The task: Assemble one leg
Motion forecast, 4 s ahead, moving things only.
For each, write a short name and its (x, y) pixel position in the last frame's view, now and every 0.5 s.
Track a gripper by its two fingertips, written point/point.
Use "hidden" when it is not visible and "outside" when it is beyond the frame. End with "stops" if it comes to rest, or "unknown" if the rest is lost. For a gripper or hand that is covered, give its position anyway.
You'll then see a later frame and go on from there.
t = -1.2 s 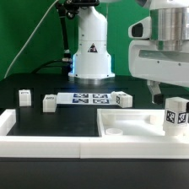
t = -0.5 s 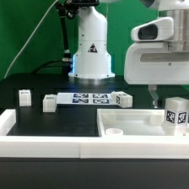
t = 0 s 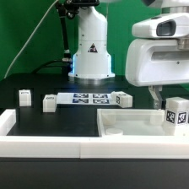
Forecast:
gripper: (163, 109)/outside (168, 109)/(185, 107) (169, 108)/(186, 108) (167, 107)/(183, 110) (168, 106)/(180, 110) (161, 105)/outside (162, 108)/outside (162, 110)/outside (170, 109)/(186, 108)

